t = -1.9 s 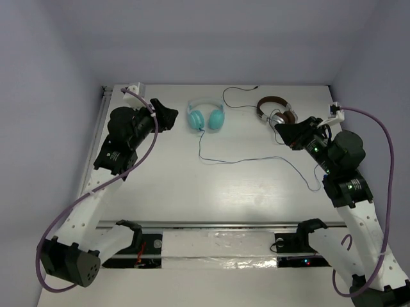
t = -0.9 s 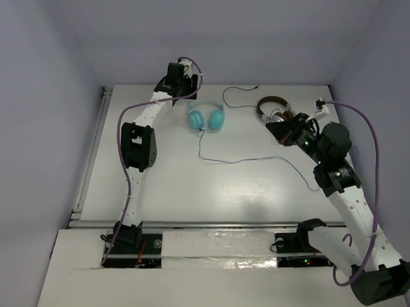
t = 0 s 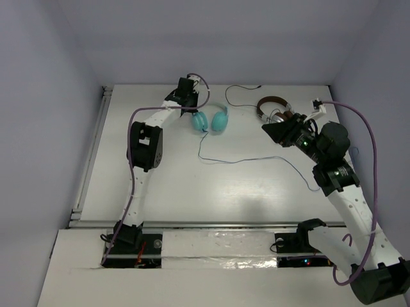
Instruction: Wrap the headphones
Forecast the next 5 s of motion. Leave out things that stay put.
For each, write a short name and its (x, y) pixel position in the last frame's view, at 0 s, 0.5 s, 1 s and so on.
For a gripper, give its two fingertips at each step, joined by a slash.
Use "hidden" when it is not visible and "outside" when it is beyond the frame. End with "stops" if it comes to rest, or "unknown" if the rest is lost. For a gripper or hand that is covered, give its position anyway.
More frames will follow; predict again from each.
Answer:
teal cat-ear headphones with blue cable: (209, 116) (202, 127) (202, 135) (201, 139) (201, 139) (201, 139) (207, 137) (208, 118) (203, 101) (200, 87) (199, 73)
robot's left gripper: (193, 110)/(195, 110) (182, 127)/(184, 126) (172, 146)/(185, 141) (186, 114)/(200, 117) (178, 128)/(192, 131) (183, 130)/(194, 133) (190, 130)/(192, 130) (188, 114)/(190, 114) (177, 102)/(180, 101) (178, 83)/(181, 83) (174, 73)/(177, 73)
robot's right gripper: (263, 125)/(265, 125) (262, 127)/(265, 127) (259, 129)/(261, 129) (259, 130)/(261, 130) (257, 130)/(261, 130) (255, 130)/(260, 130) (256, 131)/(260, 130) (246, 134)/(246, 134) (234, 136)/(241, 134) (229, 134)/(238, 132) (228, 141)/(236, 141)

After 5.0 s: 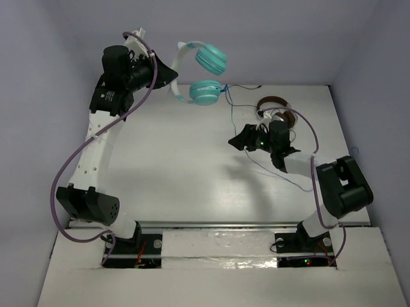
teal cat-ear headphones with blue cable: (199, 74) (189, 59) (183, 51) (182, 67) (187, 108) (204, 132) (215, 150) (216, 167) (220, 176) (218, 169) (213, 157)
robot's left gripper: (174, 73)/(177, 73) (162, 51)/(164, 51) (157, 51)/(159, 50) (157, 79)/(160, 78) (169, 110)/(171, 109) (191, 140)/(194, 140) (190, 146)/(192, 146) (194, 163)/(197, 163) (202, 160)/(204, 161) (201, 157)/(203, 158) (197, 146)/(199, 146)
robot's right gripper: (228, 141)/(236, 141) (229, 151)/(237, 150) (229, 159)/(235, 159) (225, 157)/(225, 157) (199, 168)/(199, 168) (200, 154)/(200, 154) (222, 151)/(222, 151) (240, 150)/(240, 150) (238, 143)/(238, 143) (245, 136)/(245, 136) (239, 139)/(239, 139)

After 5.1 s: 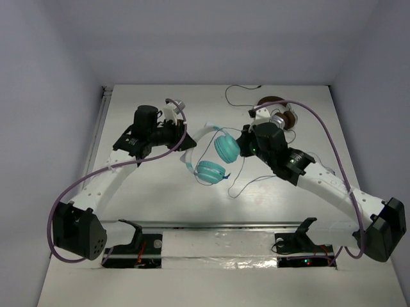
teal cat-ear headphones with blue cable: (211, 154) (209, 139) (209, 121) (201, 84) (190, 78) (186, 95) (202, 128) (214, 153) (222, 166) (222, 162) (213, 146)
robot's left gripper: (194, 143)/(196, 143) (189, 129)/(191, 129) (188, 112)/(191, 112) (174, 79)/(177, 79) (163, 77)/(165, 76) (153, 102)/(155, 101) (173, 133)/(175, 132) (192, 152)/(195, 152) (199, 157)/(202, 157) (200, 150)/(202, 151) (190, 135)/(193, 136)
robot's right gripper: (236, 140)/(236, 140) (222, 148)/(224, 147) (209, 158)/(214, 156) (205, 169)/(210, 166) (206, 185)/(206, 184) (208, 189)/(208, 189) (216, 162)/(216, 162) (226, 143)/(226, 143) (234, 129)/(234, 129) (241, 127)/(241, 127) (239, 131)/(239, 131)

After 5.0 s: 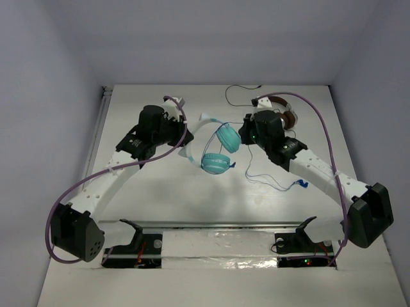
teal cat-ear headphones with blue cable: (213, 146) (210, 127) (201, 96) (196, 81) (194, 77) (190, 74) (178, 81) (182, 107) (199, 141) (217, 175) (222, 183)
robot's left gripper: (191, 136)/(193, 137) (189, 120)/(191, 120) (179, 91)/(181, 91) (172, 79)/(174, 79) (169, 78)/(171, 77) (166, 76)/(168, 75) (153, 86)/(156, 85) (152, 118)/(154, 116) (180, 152)/(182, 151) (191, 168)/(193, 168) (200, 176)/(202, 176)
robot's right gripper: (239, 130)/(239, 130) (222, 141)/(224, 141) (217, 156)/(220, 155) (215, 163)/(219, 162) (214, 170)/(220, 169) (217, 174)/(221, 173) (215, 190)/(215, 190) (204, 197)/(204, 197) (213, 167)/(213, 167) (229, 147)/(229, 147) (244, 138)/(244, 138)

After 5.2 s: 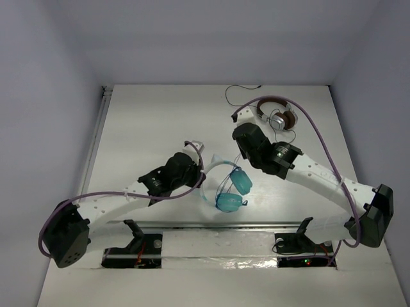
teal cat-ear headphones with blue cable: (225, 185) (219, 173) (220, 161) (220, 143) (219, 138) (218, 140) (218, 140) (218, 135) (217, 123) (217, 117) (218, 133)
robot's left gripper: (203, 175)/(205, 176) (198, 163)/(200, 163) (200, 147)/(202, 148) (197, 129)/(200, 130) (196, 129)/(198, 129) (195, 132)/(197, 132) (195, 132)/(197, 132) (194, 131)/(196, 131) (194, 113)/(196, 112) (191, 117)/(193, 116) (192, 139)/(195, 138)
robot's right gripper: (247, 141)/(247, 141) (249, 142)/(249, 142) (232, 149)/(232, 149) (225, 145)/(231, 143) (216, 153)/(221, 149) (219, 149)/(225, 146) (216, 153)/(223, 149) (212, 149)/(216, 146) (212, 152)/(213, 151) (210, 154)/(210, 155) (207, 159)/(207, 160)

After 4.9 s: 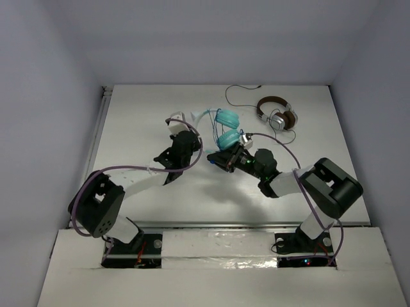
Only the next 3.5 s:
teal cat-ear headphones with blue cable: (218, 130) (217, 142) (221, 147) (225, 151) (230, 150) (234, 147) (230, 154) (227, 159)
robot's left gripper: (193, 135)/(196, 134) (194, 150)/(196, 150) (199, 156)/(201, 155) (200, 157)/(202, 156) (204, 149)/(206, 149) (208, 149)/(211, 149) (206, 151)/(211, 152) (192, 126)/(212, 126)
robot's right gripper: (207, 157)/(207, 158) (209, 161)/(209, 162) (209, 157)/(210, 164) (209, 158)/(212, 166) (224, 148)/(225, 149) (261, 157)/(261, 157) (275, 155)/(275, 155) (300, 140)/(313, 148)

